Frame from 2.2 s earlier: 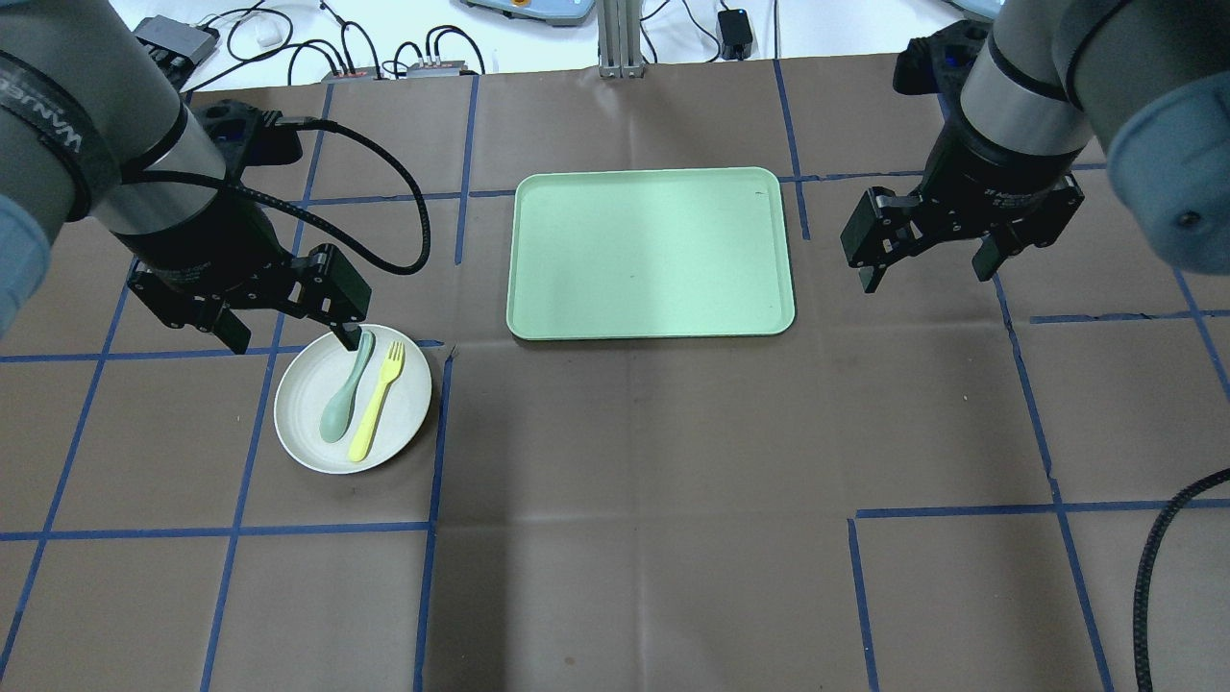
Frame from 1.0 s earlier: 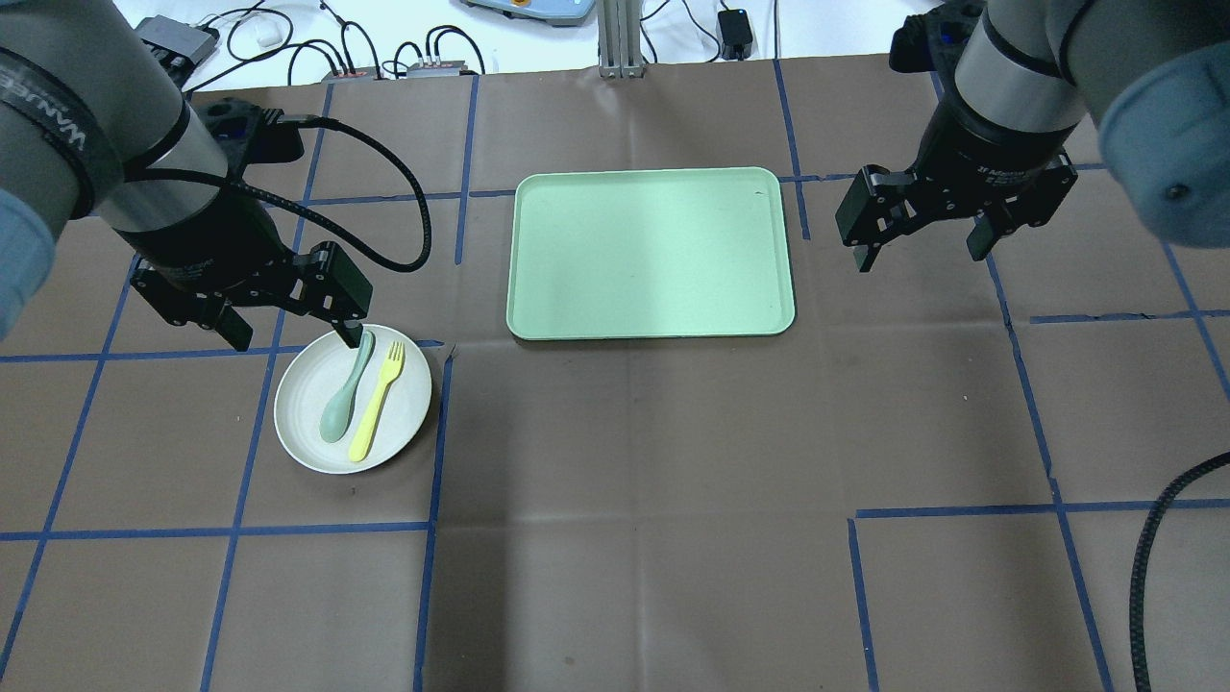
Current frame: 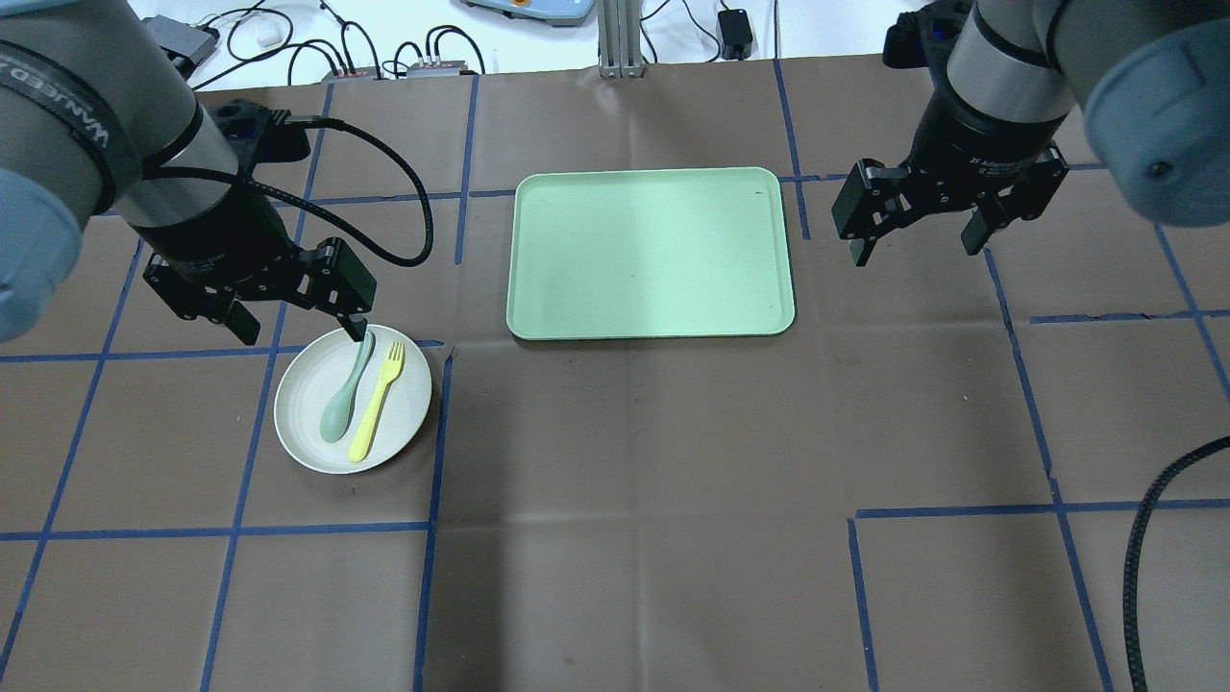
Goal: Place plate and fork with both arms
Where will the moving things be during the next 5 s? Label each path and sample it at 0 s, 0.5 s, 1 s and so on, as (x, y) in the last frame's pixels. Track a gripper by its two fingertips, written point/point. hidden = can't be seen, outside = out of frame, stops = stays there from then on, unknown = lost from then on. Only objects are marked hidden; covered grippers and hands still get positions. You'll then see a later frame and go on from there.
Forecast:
robot's left gripper: (259, 337)/(357, 333) (239, 332)/(329, 324) (235, 329)/(313, 327) (229, 319)/(297, 316) (236, 318)/(296, 318) (243, 352)/(300, 348) (249, 374)/(303, 368) (260, 379)/(307, 373) (280, 381)/(300, 379) stops

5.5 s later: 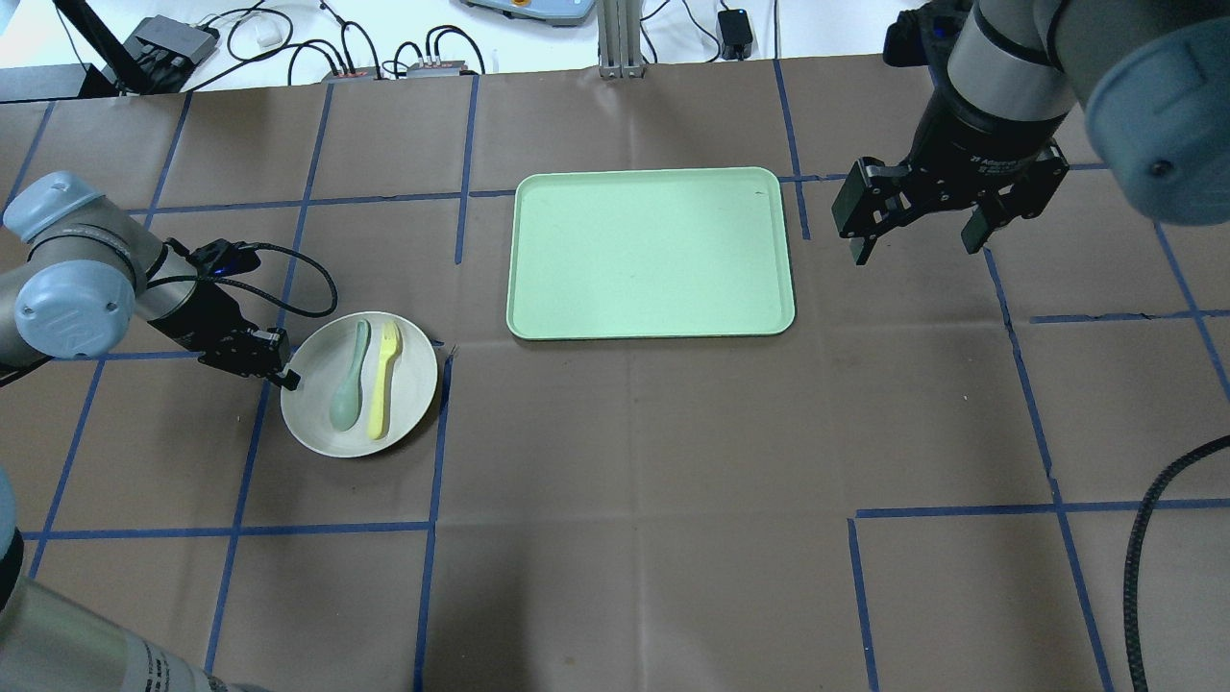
white round plate: (359, 384) (386, 359) (412, 334) (510, 271) (581, 241) (609, 237) (627, 237) stops
yellow plastic fork: (382, 379) (408, 354) (433, 329) (528, 268) (596, 241) (624, 236) (643, 235) stops
pale green spoon: (350, 381) (376, 357) (402, 333) (498, 269) (567, 241) (596, 237) (614, 237) stops
robot's left gripper: (295, 380)/(297, 379) (312, 358)/(314, 358) (366, 319)/(368, 318) (446, 265)/(448, 265) (521, 238)/(523, 237) (549, 233)/(551, 233) (558, 240)/(560, 240) (561, 242)/(563, 242) (560, 244)/(564, 243) (543, 236)/(575, 230) (458, 209)/(527, 202)

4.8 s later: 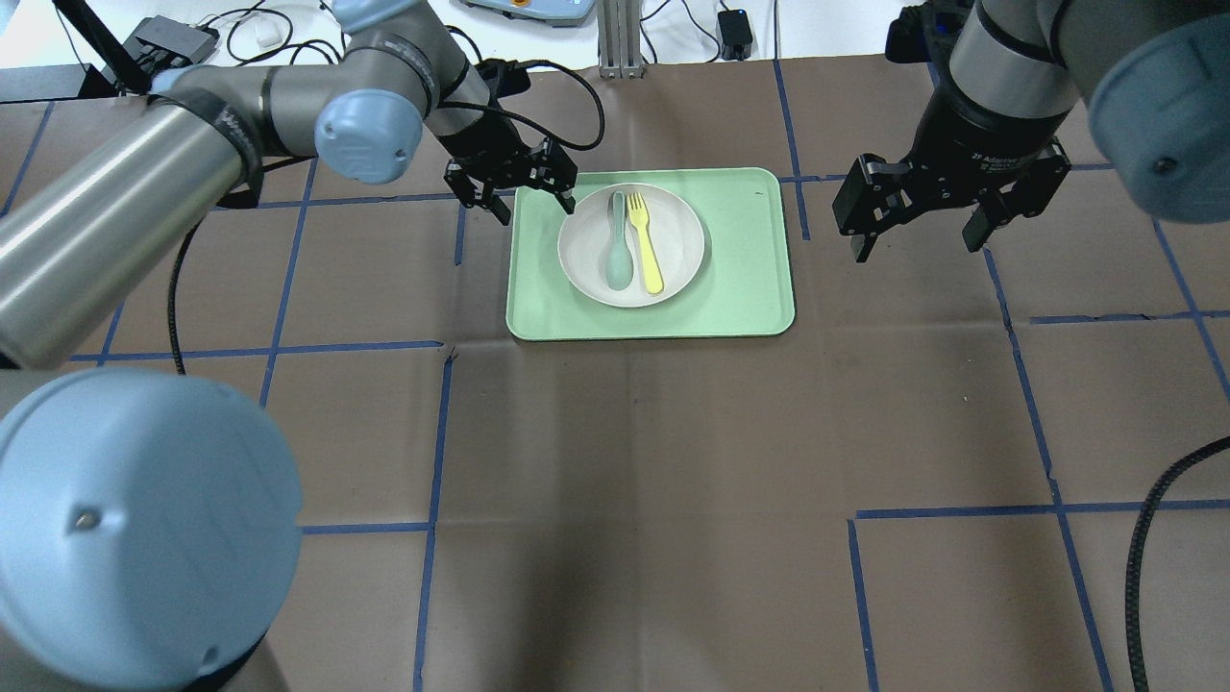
robot's left gripper: (505, 217)/(563, 207) (383, 210)/(467, 207) (287, 238)/(388, 248) (271, 320)/(374, 332) (237, 332)/(343, 345) (241, 337)/(345, 350) (245, 316)/(348, 329) stops
robot's right gripper: (863, 252)/(965, 243) (865, 246)/(968, 237) (845, 193)/(944, 184) (780, 165)/(870, 157) (692, 168)/(771, 165) (649, 188)/(716, 187) (653, 204)/(686, 204) (654, 212)/(681, 212) (652, 225)/(678, 224) (640, 237)/(665, 236) (639, 244)/(664, 243)

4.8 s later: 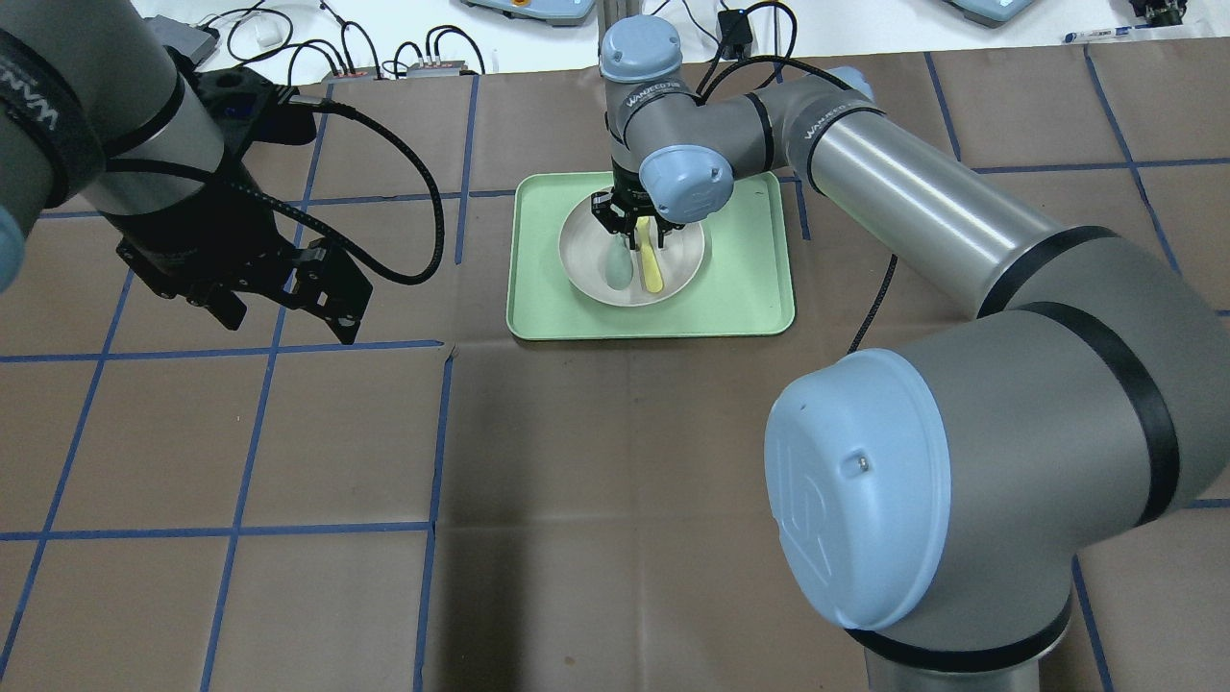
yellow plastic fork: (646, 242) (646, 240) (646, 238) (646, 236) (656, 220) (699, 234) (745, 248) stops
robot's right gripper: (638, 242)/(664, 240) (642, 243)/(663, 242) (647, 239)/(658, 238) (643, 225)/(654, 225) (659, 216)/(670, 216) (735, 232)/(746, 232) (743, 245)/(753, 245) (749, 240)/(762, 239) (744, 226)/(789, 225) (772, 212)/(847, 205) (845, 234)/(934, 224)

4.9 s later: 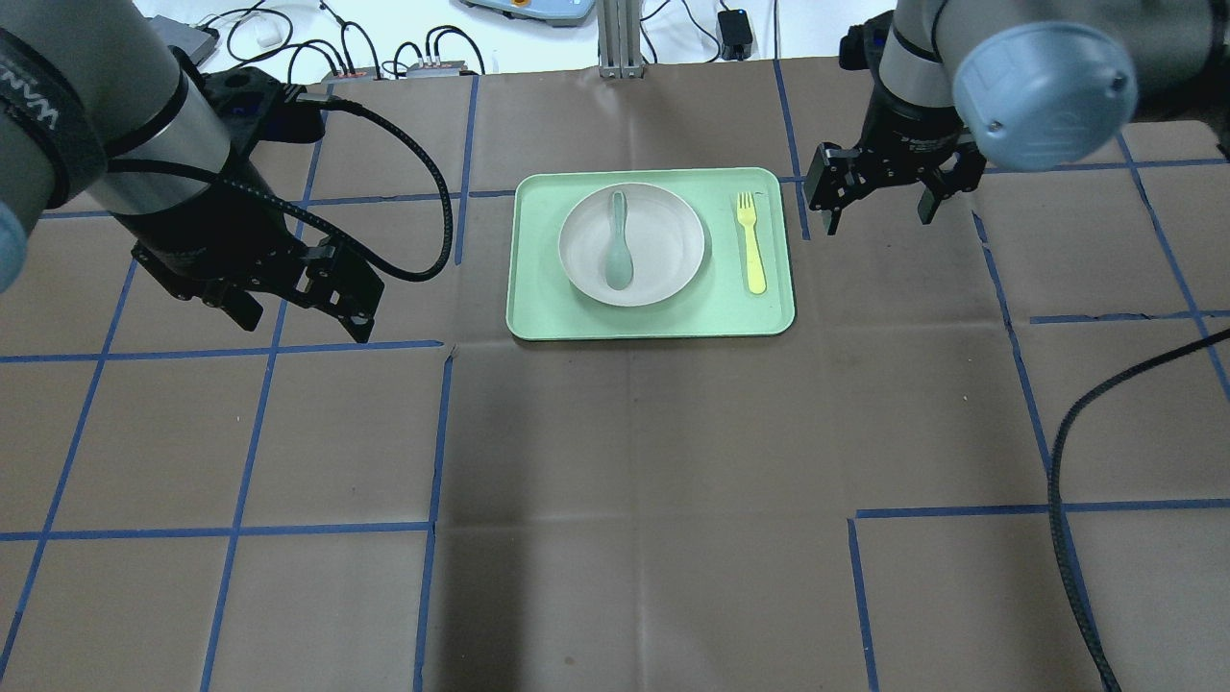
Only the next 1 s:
robot's right gripper: (837, 228)/(924, 218) (865, 262)/(965, 253) (861, 266)/(961, 260)

